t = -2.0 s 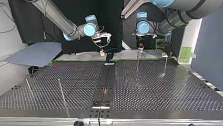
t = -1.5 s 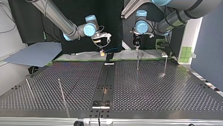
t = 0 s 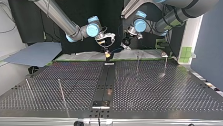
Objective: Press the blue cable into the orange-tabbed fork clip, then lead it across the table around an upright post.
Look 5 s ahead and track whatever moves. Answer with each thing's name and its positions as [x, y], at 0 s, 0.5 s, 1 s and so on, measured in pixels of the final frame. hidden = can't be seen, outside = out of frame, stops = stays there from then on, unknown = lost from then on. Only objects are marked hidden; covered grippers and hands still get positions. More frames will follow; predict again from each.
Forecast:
blue cable: [132, 47] [133, 47] [133, 47] [133, 47] [133, 47] [133, 47] [134, 48] [134, 48] [135, 50] stops
robot's left gripper: [124, 48] [125, 50] [126, 50] [126, 51] [128, 50] [129, 49] [135, 44] [140, 47] [141, 52] [144, 53] [144, 52]
robot's right gripper: [108, 54] [111, 53] [113, 52] [113, 51] [113, 51] [113, 51] [113, 51] [113, 50] [114, 52] stops

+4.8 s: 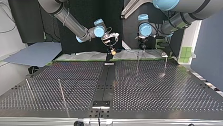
blue cable: [135, 51] [135, 51] [136, 51] [136, 52] [136, 52] [135, 53] [135, 55] [135, 56] [134, 55] stops
robot's left gripper: [144, 52] [144, 51] [144, 53] [145, 52] [145, 55] [146, 61] [148, 62] [148, 61] [146, 58] [144, 51] [144, 52]
robot's right gripper: [114, 52] [114, 52] [114, 52] [114, 53] [113, 53] [111, 55] [109, 57] stops

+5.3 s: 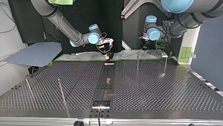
robot's left gripper: [144, 52] [141, 49] [140, 49] [140, 49] [139, 49] [138, 47] [136, 47] [133, 50] [132, 52] [131, 57] [131, 57]

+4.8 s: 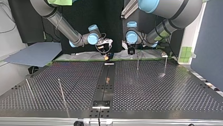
blue cable: [134, 55] [133, 55] [133, 55] [133, 56] [132, 57] [131, 58] [130, 59] [128, 62] [127, 65] [125, 67] [122, 69]
robot's left gripper: [131, 57] [131, 57] [129, 58] [128, 59] [127, 61] [123, 62] [121, 64] [119, 69] [118, 72] [115, 75] [112, 80]
robot's right gripper: [107, 57] [107, 57] [106, 57] [105, 58] [104, 63] [103, 67] [101, 70] [97, 74] [94, 78] [91, 81] [88, 83]

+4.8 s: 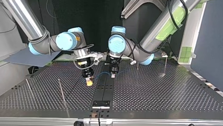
blue cable: [123, 68] [120, 71] [117, 75] [113, 79] [110, 82] [108, 83] [106, 82] [103, 83] [98, 82] [96, 80] [97, 79]
robot's left gripper: [113, 77] [111, 82] [108, 86] [104, 91] [102, 94] [101, 93] [99, 90] [96, 92] [89, 91] [84, 88] [85, 87]
robot's right gripper: [90, 82] [85, 85] [75, 90] [66, 92] [58, 93] [55, 93] [51, 93] [45, 93] [32, 93] [32, 88] [35, 86]

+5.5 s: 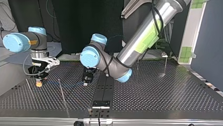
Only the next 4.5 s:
blue cable: [98, 77] [95, 77] [93, 76] [91, 75] [89, 75] [87, 74] stops
robot's left gripper: [86, 85] [87, 80] [90, 80] [90, 78] [89, 77] [90, 76] [92, 76] stops
robot's right gripper: [42, 82] [52, 74] [55, 67] [56, 56] [58, 44] [58, 42] [59, 38] [58, 41] [59, 42] [59, 39]

